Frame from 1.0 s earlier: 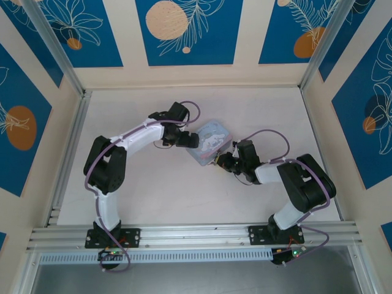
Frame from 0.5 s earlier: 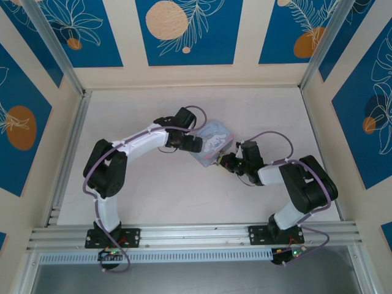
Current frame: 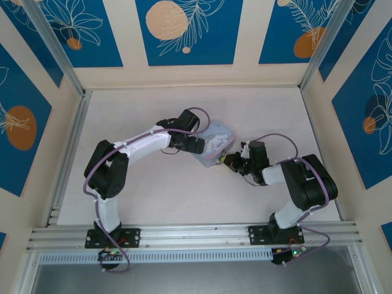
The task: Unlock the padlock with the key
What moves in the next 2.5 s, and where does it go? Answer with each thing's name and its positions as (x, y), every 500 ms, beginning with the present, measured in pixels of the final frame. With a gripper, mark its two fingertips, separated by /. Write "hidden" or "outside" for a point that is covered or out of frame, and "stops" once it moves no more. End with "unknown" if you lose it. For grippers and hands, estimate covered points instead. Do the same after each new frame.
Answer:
small padlock: (223, 159) (224, 154) (236, 149) (244, 156) stops
small metal keys: (217, 164) (218, 160) (230, 154) (237, 158) stops
robot's left gripper: (180, 145)/(199, 149) (181, 144)/(200, 149) (181, 144)/(200, 149) (177, 139)/(197, 144) (150, 117)/(173, 119) (110, 137)/(133, 136)
robot's right gripper: (224, 159)/(224, 160) (224, 154)/(225, 154) (237, 149)/(237, 150) (243, 148)/(249, 158) (256, 128)/(269, 142) (271, 124)/(290, 137)

